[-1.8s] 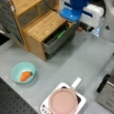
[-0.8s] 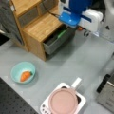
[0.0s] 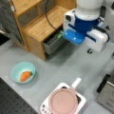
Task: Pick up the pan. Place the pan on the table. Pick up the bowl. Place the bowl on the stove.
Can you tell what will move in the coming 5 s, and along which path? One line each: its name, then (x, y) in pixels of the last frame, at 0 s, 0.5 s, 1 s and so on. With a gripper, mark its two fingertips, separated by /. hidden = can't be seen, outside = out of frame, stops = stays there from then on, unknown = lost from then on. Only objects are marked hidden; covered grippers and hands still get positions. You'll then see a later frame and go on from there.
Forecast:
gripper: (74, 42)/(88, 51) (74, 49)/(87, 58) (68, 58)/(81, 68) (67, 62)/(79, 73) (72, 67)/(83, 78) (73, 69)/(86, 81) (71, 70)/(83, 82) (70, 73)/(81, 84) (69, 73)/(81, 84) (69, 76)/(82, 86) (69, 78)/(82, 88)

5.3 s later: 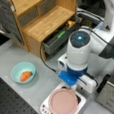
pink pan with white handle: (64, 101) (64, 101) (64, 101) (64, 101) (64, 101) (62, 100) (60, 99) (59, 99) (59, 95) (60, 90) (61, 85)
gripper: (69, 78)/(82, 88) (69, 77)/(82, 87) (70, 77)/(82, 86) (70, 76)/(82, 86) (70, 76)/(82, 86) (72, 78)/(80, 84) (74, 79)/(77, 82) (74, 79)/(77, 81) (73, 74)/(76, 77) (73, 69)/(76, 71) (73, 64)/(76, 66)

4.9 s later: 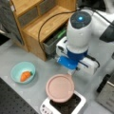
pink pan with white handle: (61, 87) (63, 77) (70, 68) (77, 58) (78, 58) (77, 62) (76, 65) (75, 66) stops
gripper: (73, 66)/(76, 68) (74, 57)/(77, 59) (81, 47)/(84, 49) (87, 40)/(90, 41) (88, 40)/(91, 41) (88, 44)/(90, 45) (87, 50)/(90, 52) (86, 50)/(89, 52) (83, 48)/(92, 53) (82, 47)/(93, 54) (81, 47)/(93, 54)

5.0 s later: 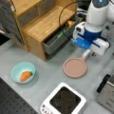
gripper: (81, 47)/(93, 54) (80, 44)/(92, 51) (78, 40)/(90, 48) (73, 34)/(87, 42) (64, 31)/(77, 39) (42, 30)/(55, 38) (26, 34)/(39, 42) (13, 40)/(26, 49) (4, 49)/(16, 58) (3, 59)/(14, 68) (4, 60)/(15, 69)

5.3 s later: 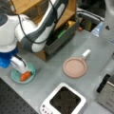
teal bowl: (23, 73) (23, 73) (23, 73) (23, 73) (23, 73) (24, 71) (25, 70) (26, 71) (24, 69) (23, 69) (30, 80)
orange toy carrot: (26, 76) (26, 76) (26, 76) (26, 76) (26, 76) (27, 74) (28, 72) (30, 72) (28, 72) (27, 72) (34, 84)
gripper: (8, 62)/(19, 71) (11, 60)/(21, 67) (13, 60)/(23, 67) (15, 63)/(25, 70) (15, 63)/(26, 70) (16, 63)/(24, 68) (19, 66)/(20, 66) (18, 65)/(19, 66) (16, 62)/(16, 63) (15, 63)/(15, 63) (22, 73)/(22, 73)

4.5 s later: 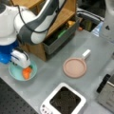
teal bowl: (23, 69) (30, 80) (35, 87) (47, 94) (53, 95) (59, 96) (61, 96) (62, 96) (63, 97) stops
orange toy carrot: (27, 72) (34, 84) (40, 91) (52, 99) (57, 100) (63, 101) (65, 101) (66, 101) (67, 101) stops
gripper: (15, 63)/(15, 63) (22, 73)/(22, 73) (28, 78)/(28, 79) (39, 85)/(40, 86) (48, 90)/(49, 90) (52, 88)/(53, 88) (55, 87)/(55, 87) (55, 87)/(55, 88) (54, 85)/(59, 91) (49, 80)/(59, 91) (45, 76)/(55, 88)

